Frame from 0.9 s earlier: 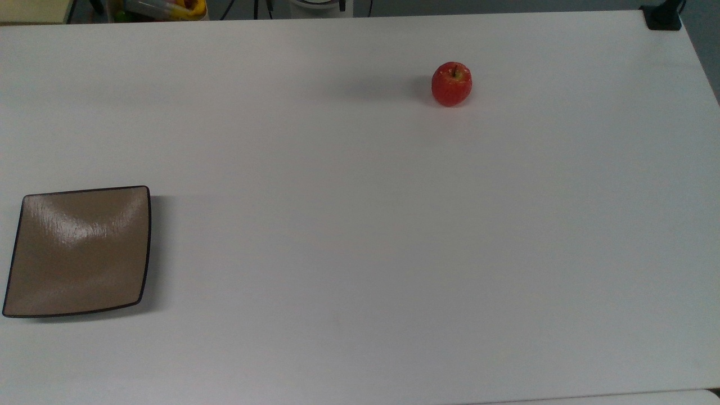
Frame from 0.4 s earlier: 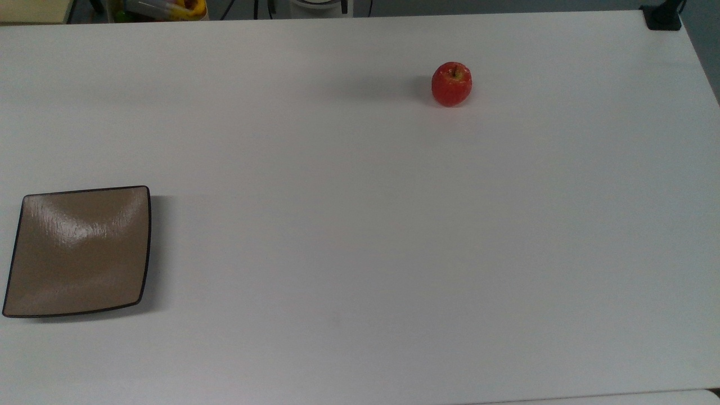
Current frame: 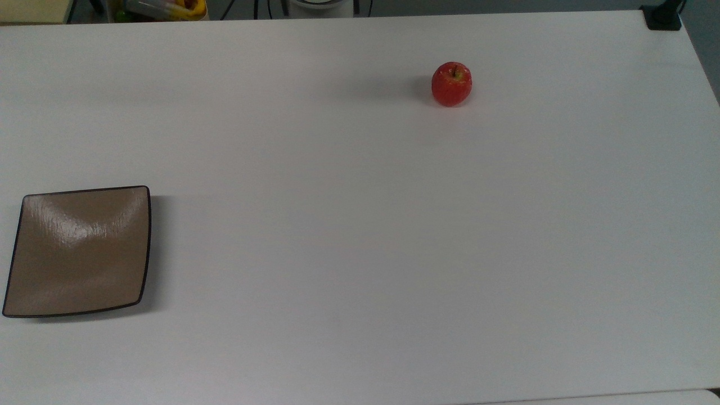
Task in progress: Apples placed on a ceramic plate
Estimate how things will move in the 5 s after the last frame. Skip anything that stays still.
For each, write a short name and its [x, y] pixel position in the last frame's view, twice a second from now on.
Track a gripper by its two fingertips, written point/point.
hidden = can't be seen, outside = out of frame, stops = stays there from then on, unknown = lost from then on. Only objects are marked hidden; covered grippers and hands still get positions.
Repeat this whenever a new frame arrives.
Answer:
red apple: [451, 84] [451, 84] [451, 84] [451, 84] [451, 84] [453, 84] [453, 83] [451, 87] [448, 86] [412, 72] [299, 63]
black two-finger gripper: outside outside [430, 13]/[486, 0] [431, 49]/[481, 35] [433, 75]/[478, 62] [435, 84]/[477, 70] [432, 91]/[473, 76] [430, 98]/[469, 82] [426, 96]/[467, 80] [386, 81]/[436, 69] [271, 69]/[329, 63]

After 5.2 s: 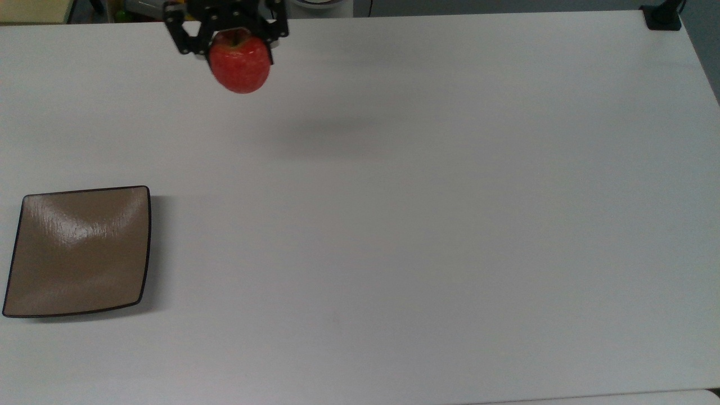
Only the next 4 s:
red apple: [240, 61] [135, 145] [100, 205] [94, 233] [83, 239] [81, 248] stops
black two-finger gripper: [210, 66]/[271, 63] [105, 150]/[168, 148] [72, 208]/[131, 208] [67, 235]/[122, 236] [58, 238]/[113, 240] [51, 243]/[113, 243] [46, 227]/[112, 227] [53, 130]/[128, 131] outside

